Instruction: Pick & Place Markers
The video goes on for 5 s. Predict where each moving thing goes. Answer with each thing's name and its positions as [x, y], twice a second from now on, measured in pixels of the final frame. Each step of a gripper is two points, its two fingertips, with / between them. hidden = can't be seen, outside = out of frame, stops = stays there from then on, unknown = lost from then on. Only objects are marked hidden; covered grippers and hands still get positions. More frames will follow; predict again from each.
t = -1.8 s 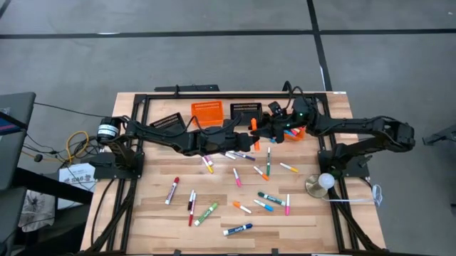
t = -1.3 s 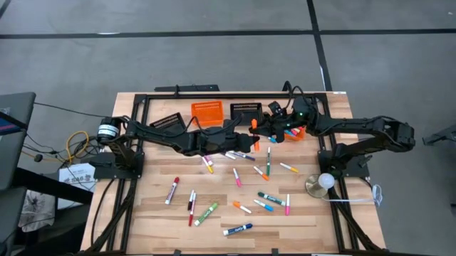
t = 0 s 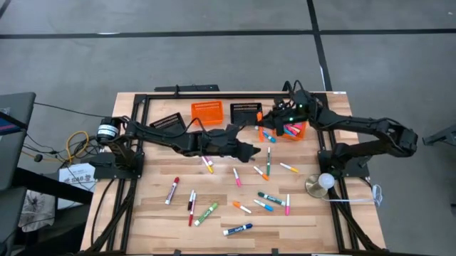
orange highlighter: [260, 127] [275, 122] [286, 119] [286, 123] [285, 127] stops
robot's left gripper: [254, 147]/[261, 151] [245, 144]/[254, 148] [225, 138]/[234, 141] [205, 127]/[213, 130] [205, 128]/[213, 131] [205, 128]/[213, 131] [205, 128]/[213, 131] [206, 129]/[214, 133] [207, 130]/[214, 134] [209, 136]/[215, 141] [210, 145]/[215, 152]
robot's right gripper: [255, 123]/[255, 122] [274, 116]/[275, 115] [282, 116]/[284, 115] [283, 121]/[284, 119] [283, 126]/[284, 124] [283, 126]/[287, 120] [285, 119]/[289, 114] [290, 120]/[293, 115] [290, 129]/[291, 123] [287, 134]/[287, 129] [282, 146]/[281, 140]

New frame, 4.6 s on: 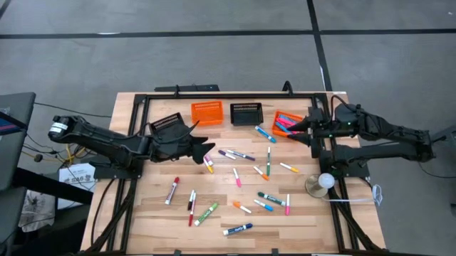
red-capped dry-erase marker: [172, 191] [172, 191] [172, 191] [172, 191] [172, 191] [172, 191] [172, 191] [172, 191] [175, 191] [175, 191] [186, 169]
robot's left gripper: [209, 138]/[215, 144] [210, 147]/[215, 153] [209, 148]/[215, 155] [195, 172]/[203, 175] [170, 187]/[182, 188] [170, 186]/[183, 187] [168, 190]/[180, 191] [168, 190]/[180, 191] [172, 191]/[177, 192] [174, 190]/[177, 191] [187, 172]/[190, 172]
robot's right gripper: [287, 136]/[287, 130] [279, 148]/[278, 143] [268, 144]/[269, 140] [261, 150]/[262, 145] stops

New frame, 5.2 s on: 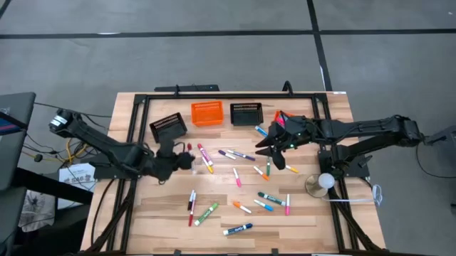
red-capped dry-erase marker: [192, 159] [209, 135] [216, 135] [217, 135] [217, 135] [217, 135] [222, 134] [223, 135] [224, 135] [231, 126] [241, 110]
robot's left gripper: [194, 157]/[196, 157] [211, 133]/[212, 133] [219, 134]/[220, 135] [219, 133]/[220, 134] [219, 133]/[220, 134] [220, 133]/[221, 134] [225, 132]/[226, 133] [225, 133]/[227, 134] [227, 136]/[229, 139] [217, 141]/[219, 145] [212, 136]/[216, 141]
robot's right gripper: [256, 152]/[256, 147] [240, 155]/[239, 146] [229, 146]/[229, 137] [220, 148]/[219, 140] [219, 143]/[219, 136] [219, 143]/[219, 136] [220, 144]/[219, 138] [220, 142]/[220, 140] [220, 142]/[220, 140] [224, 133]/[224, 132] [243, 104]/[244, 103]

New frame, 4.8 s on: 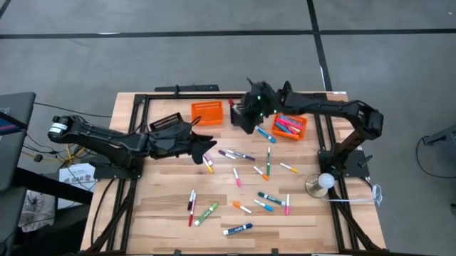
red-capped dry-erase marker: [239, 112] [243, 109] [245, 110] [246, 114] stops
robot's right gripper: [237, 117]/[238, 115] [245, 102]/[246, 99] [249, 112]/[249, 110] [252, 115]/[252, 113] [253, 115]/[253, 113] [251, 117]/[251, 114] [250, 118]/[250, 116] [250, 118]/[250, 115] [250, 114]/[249, 110] [254, 126]/[254, 122] [274, 149]/[273, 145]

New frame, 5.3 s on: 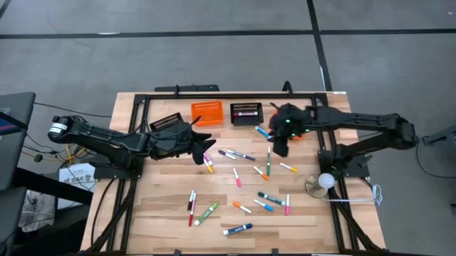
light blue dry-erase marker: [266, 134] [266, 134] [266, 134] [266, 134] [265, 135] [265, 136] [264, 137] [260, 143] [257, 143] [253, 131] [246, 110]
robot's right gripper: [268, 140]/[269, 136] [261, 141]/[263, 134] [260, 137]/[263, 130] [262, 137]/[265, 129] [262, 138]/[265, 131] [262, 139]/[264, 134] [261, 141]/[262, 138] [259, 141]/[260, 139] [254, 147]/[253, 146] [252, 134]/[251, 132] [243, 111]/[243, 108]

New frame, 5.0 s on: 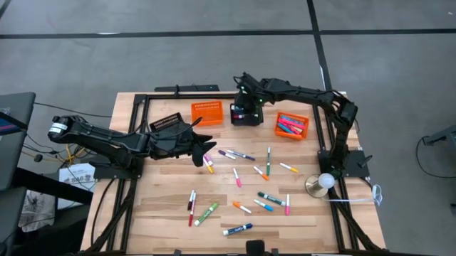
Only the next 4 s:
light blue dry-erase marker: [246, 110] [246, 113] [247, 116] [247, 118] stops
robot's right gripper: [243, 111]/[243, 108] [243, 114]/[243, 111] [246, 116]/[246, 114] [245, 118]/[245, 115] [247, 115]/[247, 108] [262, 118]/[261, 111] [281, 145]/[280, 139] [277, 184]/[275, 179] [280, 203]/[278, 197]

